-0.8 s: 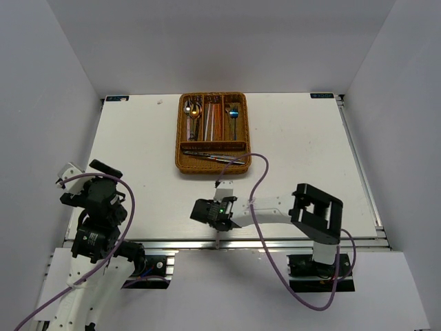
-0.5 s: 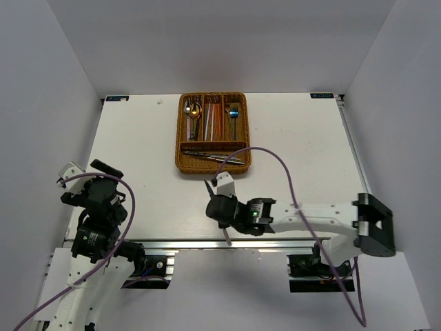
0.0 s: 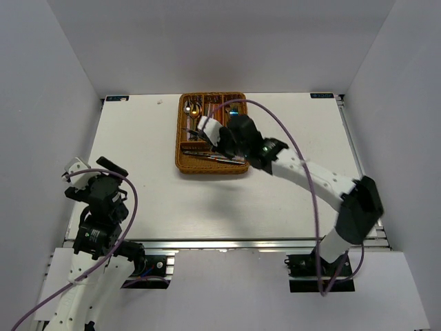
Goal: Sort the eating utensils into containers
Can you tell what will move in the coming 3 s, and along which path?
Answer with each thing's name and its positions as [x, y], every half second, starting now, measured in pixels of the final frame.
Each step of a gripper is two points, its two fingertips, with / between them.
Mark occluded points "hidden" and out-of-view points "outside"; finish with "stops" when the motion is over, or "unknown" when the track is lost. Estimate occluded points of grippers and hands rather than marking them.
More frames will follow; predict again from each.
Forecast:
pink-handled table knife: [216, 140] [218, 145] [216, 153] stops
robot's left gripper: [88, 180]/[109, 161] [94, 175]/[116, 159] [97, 174]/[119, 158] [100, 170]/[123, 155] [99, 175]/[122, 161] stops
robot's right gripper: [216, 145]/[216, 144] [220, 146]/[220, 146] [216, 153]/[221, 133] [288, 138]/[314, 139] [301, 168]/[326, 172] [299, 170]/[324, 173] [296, 169]/[320, 172]

